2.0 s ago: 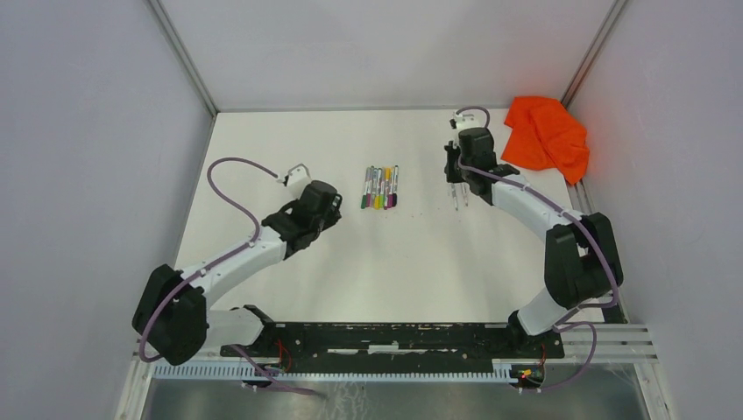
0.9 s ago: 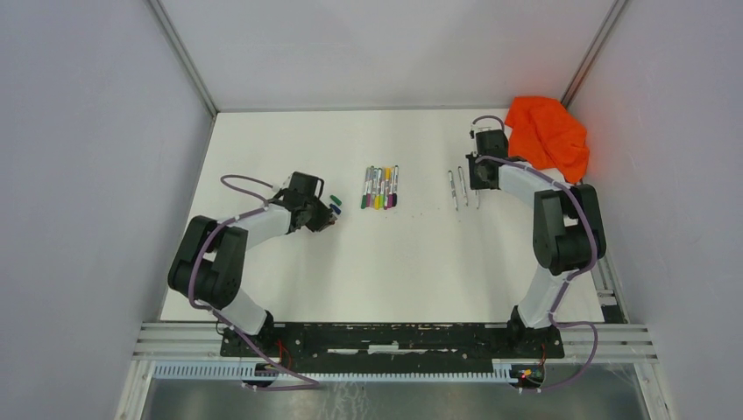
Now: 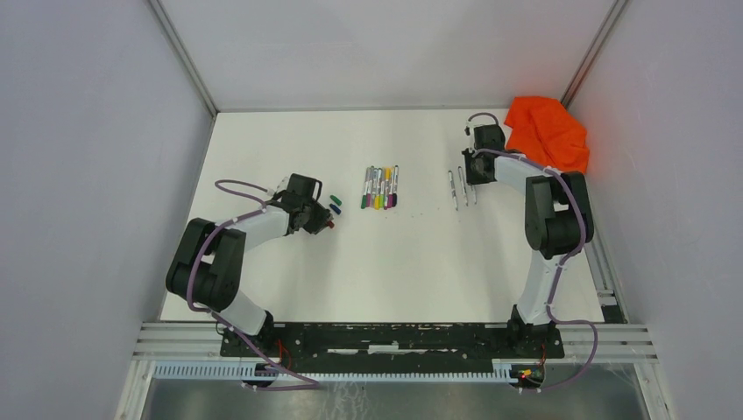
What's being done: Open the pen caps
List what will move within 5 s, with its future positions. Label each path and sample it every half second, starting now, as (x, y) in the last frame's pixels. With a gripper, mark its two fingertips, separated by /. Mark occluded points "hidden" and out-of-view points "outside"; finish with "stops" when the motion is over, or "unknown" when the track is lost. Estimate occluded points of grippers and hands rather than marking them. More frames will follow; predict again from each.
robot's right gripper: (472, 181)/(474, 181) (469, 182)/(474, 181) (467, 181)/(475, 180) (459, 174)/(468, 173) (439, 167)/(449, 165) (413, 172)/(422, 169) (408, 173)/(417, 170) (398, 173)/(408, 170) stops

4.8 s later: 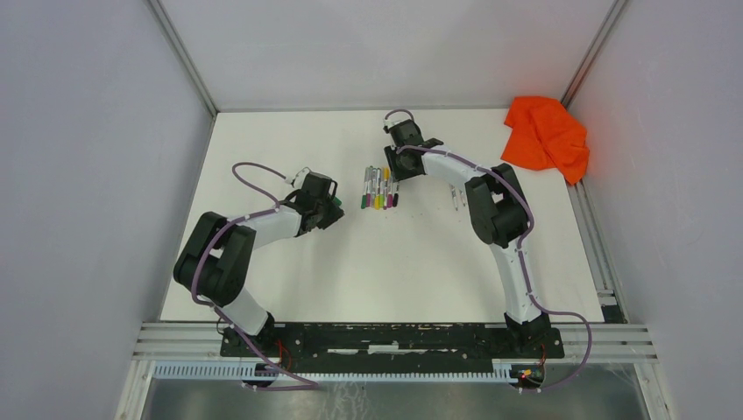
white pen with black cap: (396, 186) (399, 186) (405, 184) (419, 200) (408, 201) (395, 207) (393, 208) (394, 209) (397, 212) (401, 223) (404, 240)
black pen cap: (396, 200) (399, 200) (411, 197) (425, 213) (414, 217) (400, 225) (398, 225) (398, 227) (401, 233) (402, 246) (402, 263)
robot's left gripper: (336, 217)/(342, 213) (336, 217)/(341, 213) (336, 216)/(342, 212) (345, 208)/(361, 198) (370, 222)/(383, 217) (393, 226)/(402, 223) (400, 224)/(403, 223) (401, 224)/(403, 224) (403, 226)/(405, 226) (408, 250)/(409, 251) (406, 270)/(407, 271)
robot's right gripper: (396, 178)/(405, 175) (399, 177)/(405, 175) (403, 175)/(404, 175) (417, 190)/(417, 190) (403, 189)/(403, 189) (391, 193)/(391, 193) (388, 193)/(388, 193) (388, 191)/(388, 191) (392, 191)/(392, 191) (401, 212)/(401, 212) (405, 230)/(405, 230)

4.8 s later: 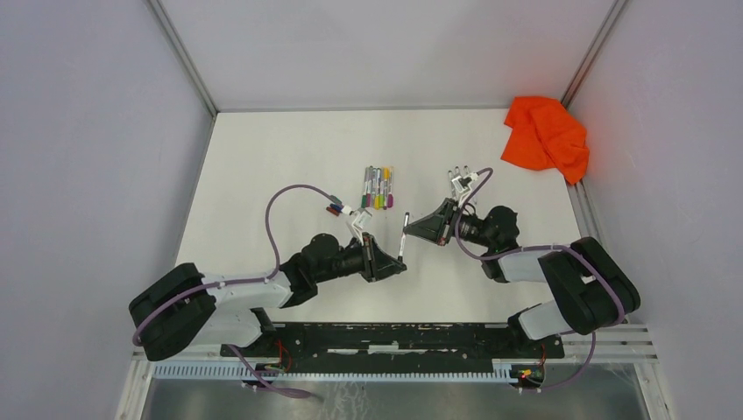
white pen with black cap: (404, 238) (405, 244) (404, 246) (398, 242) (393, 236) (391, 232) (398, 215) (407, 198) (417, 193) (424, 190) (430, 188)
black pen cap: (401, 261) (405, 267) (405, 269) (397, 266) (390, 259) (387, 253) hidden hidden hidden hidden hidden
robot's left gripper: (405, 266)/(407, 267) (412, 270)/(414, 271) (413, 272)/(415, 273) (402, 269)/(404, 270) (392, 268)/(393, 269) (392, 253)/(394, 254) (386, 256)/(388, 257) (375, 255)/(377, 256) (336, 244)/(339, 242) (329, 239)/(330, 237) (331, 232)/(332, 229)
robot's right gripper: (405, 227)/(405, 227) (400, 234)/(400, 233) (397, 232)/(398, 230) (392, 226)/(392, 225) (383, 223)/(383, 223) (388, 209)/(389, 209) (394, 199)/(394, 199) (407, 178)/(407, 178) (412, 173)/(413, 173) (420, 173)/(420, 173) (427, 170)/(427, 169)

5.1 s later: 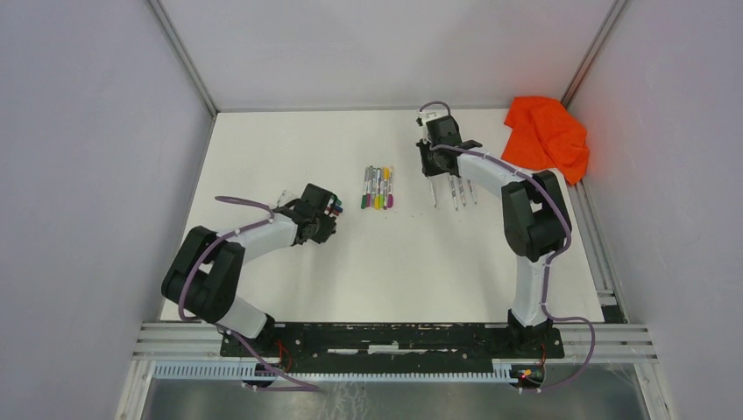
white pen with black cap: (432, 188) (437, 189) (438, 191) (426, 194) (404, 200) (395, 204) stops
robot's right gripper: (428, 169)/(429, 169) (432, 173)/(434, 172) (435, 176)/(440, 175) (435, 180)/(441, 178) (431, 177)/(437, 176) (400, 186)/(406, 183) (395, 196)/(403, 193) stops

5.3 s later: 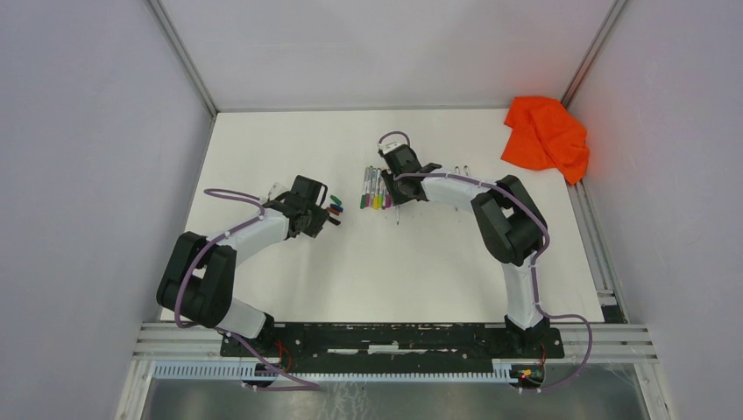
white pen with black cap: (396, 204) (418, 201) (437, 195) (450, 193) stops
magenta pen cap: (389, 201) (389, 201) (389, 201) (389, 201) (389, 201) (389, 201) (389, 201) (389, 201) (390, 201) (396, 202) (406, 210)
robot's left gripper: (320, 226)/(325, 218) (322, 224)/(327, 217) (322, 225)/(327, 217) (322, 225)/(327, 217) (322, 225)/(327, 217) (318, 229)/(334, 206) (319, 224)/(337, 201) stops
robot's right gripper: (395, 199)/(402, 196) (414, 195)/(416, 194) (439, 189)/(441, 188) (446, 187)/(450, 186) (445, 179)/(453, 177) (416, 158)/(425, 155) (392, 170)/(402, 167) (388, 174)/(397, 171) (390, 179)/(399, 176) (391, 181)/(400, 178) (400, 185)/(400, 185)

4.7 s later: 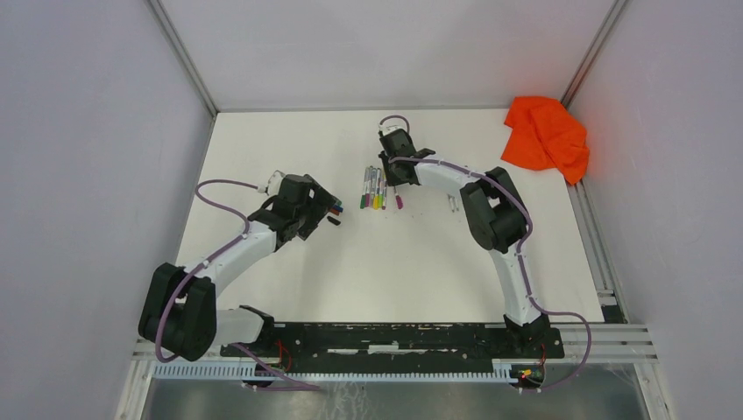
white pen with magenta cap: (395, 188) (406, 203) (395, 202) (384, 202) (381, 201) (381, 201) (382, 203) (388, 190) (406, 158) (416, 168) (430, 188)
magenta pen cap: (399, 202) (412, 217) (401, 217) (390, 220) hidden (385, 223) (387, 224) (385, 229) (381, 247) hidden hidden
robot's left gripper: (316, 222)/(335, 199) (327, 213)/(346, 195) (371, 216)/(390, 212) (377, 217)/(392, 215) (387, 214)/(389, 214) (389, 217)/(390, 217) (395, 217)/(396, 217) (392, 214)/(393, 214) (388, 238)/(389, 238) (352, 220)/(353, 219) (329, 233)/(330, 231)
robot's right gripper: (394, 181)/(397, 180) (403, 195)/(403, 195) (391, 188)/(391, 188) (378, 187)/(378, 187) (376, 190)/(376, 190) (375, 192)/(376, 192) (377, 199)/(377, 198) (375, 193)/(376, 193) (396, 157)/(397, 157) (411, 169)/(412, 169) (426, 186)/(427, 186)

